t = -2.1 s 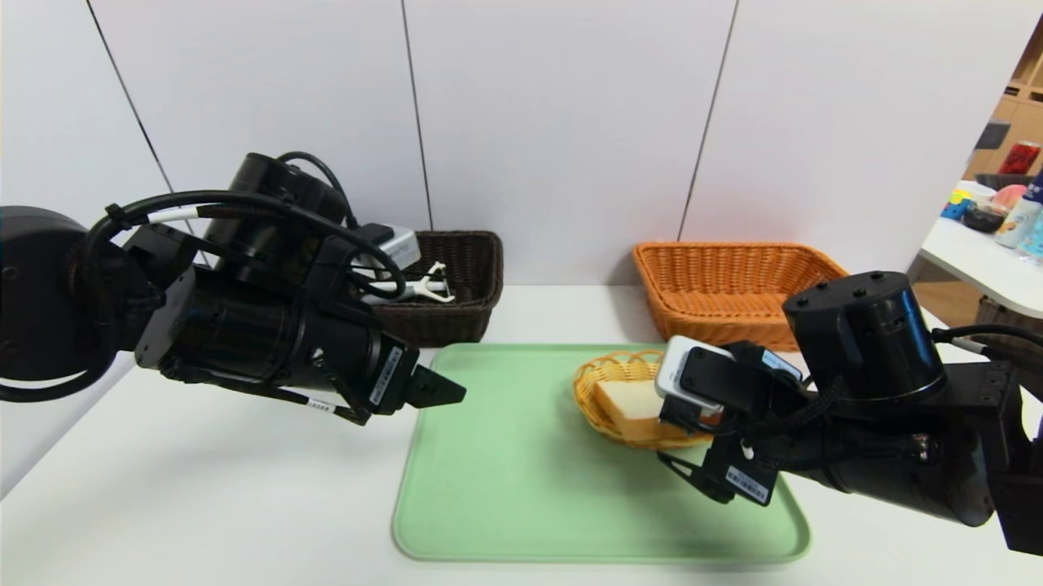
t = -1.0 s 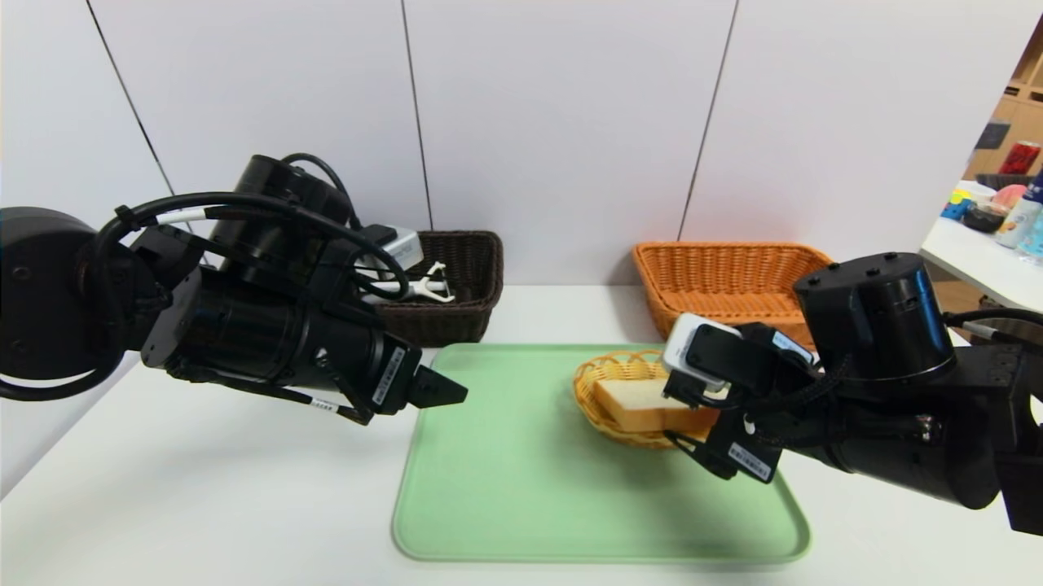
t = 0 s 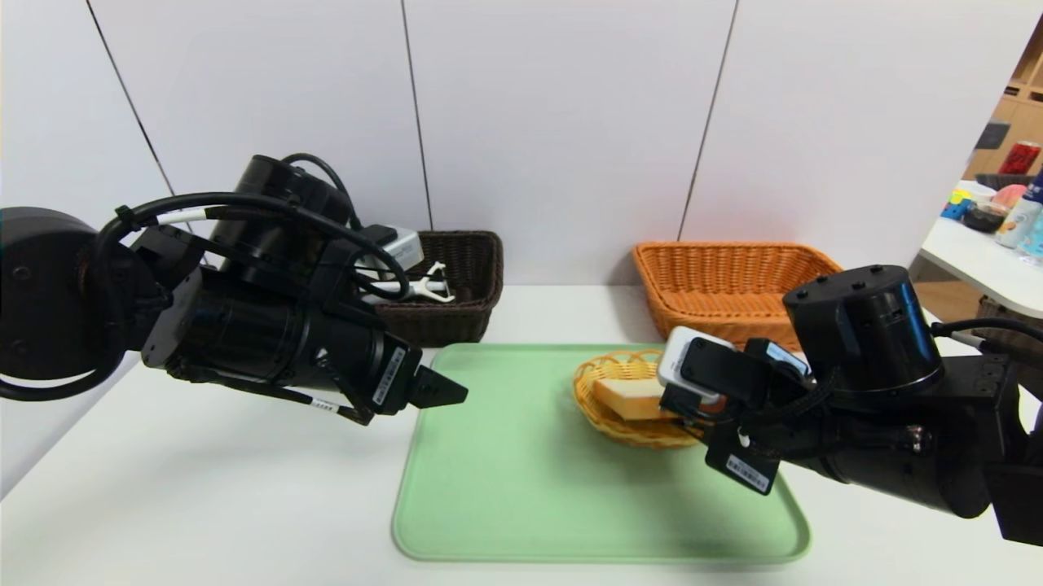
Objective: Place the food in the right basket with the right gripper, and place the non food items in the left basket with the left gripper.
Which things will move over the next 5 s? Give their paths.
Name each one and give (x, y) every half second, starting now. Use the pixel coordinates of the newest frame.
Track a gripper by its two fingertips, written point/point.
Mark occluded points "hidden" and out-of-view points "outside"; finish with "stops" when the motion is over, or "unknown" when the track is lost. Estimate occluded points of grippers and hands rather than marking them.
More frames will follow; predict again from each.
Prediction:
slice of bread: (652, 402) (650, 394) (650, 376) (657, 340) (713, 272) (781, 225) (768, 242) (749, 249) (730, 256) (718, 266) (720, 285)
robot's right gripper: (680, 419)/(696, 377) (685, 404)/(687, 399) (685, 386)/(687, 381) (693, 350)/(695, 346) (753, 281)/(756, 277) (830, 229)/(835, 226) (797, 258)/(801, 254) (761, 272)/(763, 269) (744, 263)/(747, 260) (744, 270)/(746, 267) (736, 282)/(759, 251)

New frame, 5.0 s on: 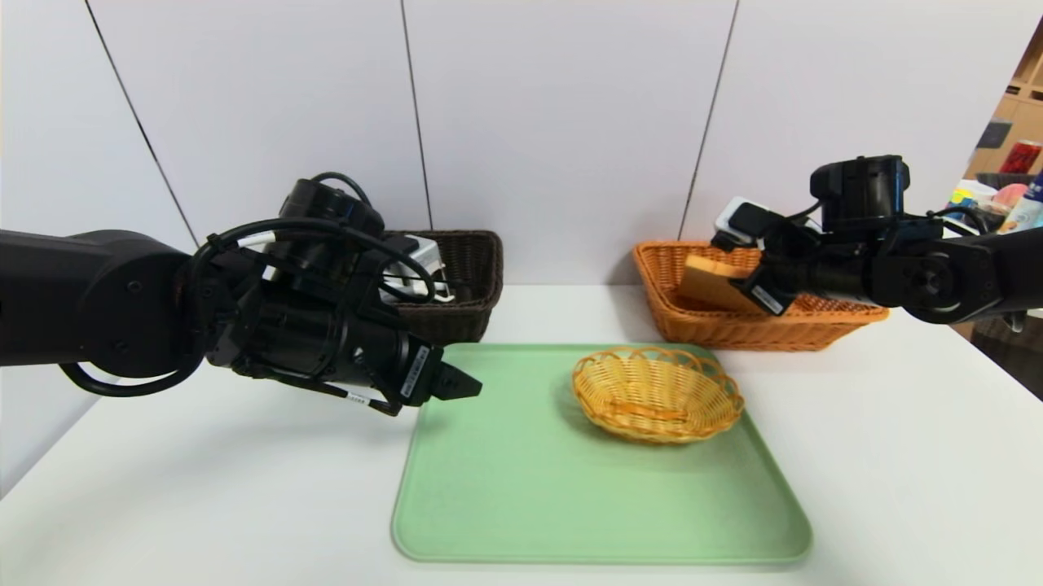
robot's left gripper: (410, 359)/(474, 390) (408, 356)/(472, 388) (390, 347)/(458, 381) (322, 356)/(397, 394) (172, 401)/(264, 449) (105, 426)/(198, 481) (48, 440)/(154, 492) outside/(38, 556) outside outside outside
robot's right gripper: (736, 282)/(759, 251) (743, 275)/(781, 226) (780, 265)/(834, 207) (852, 302)/(938, 249) (953, 363)/outside (1017, 396)/outside outside outside outside stops

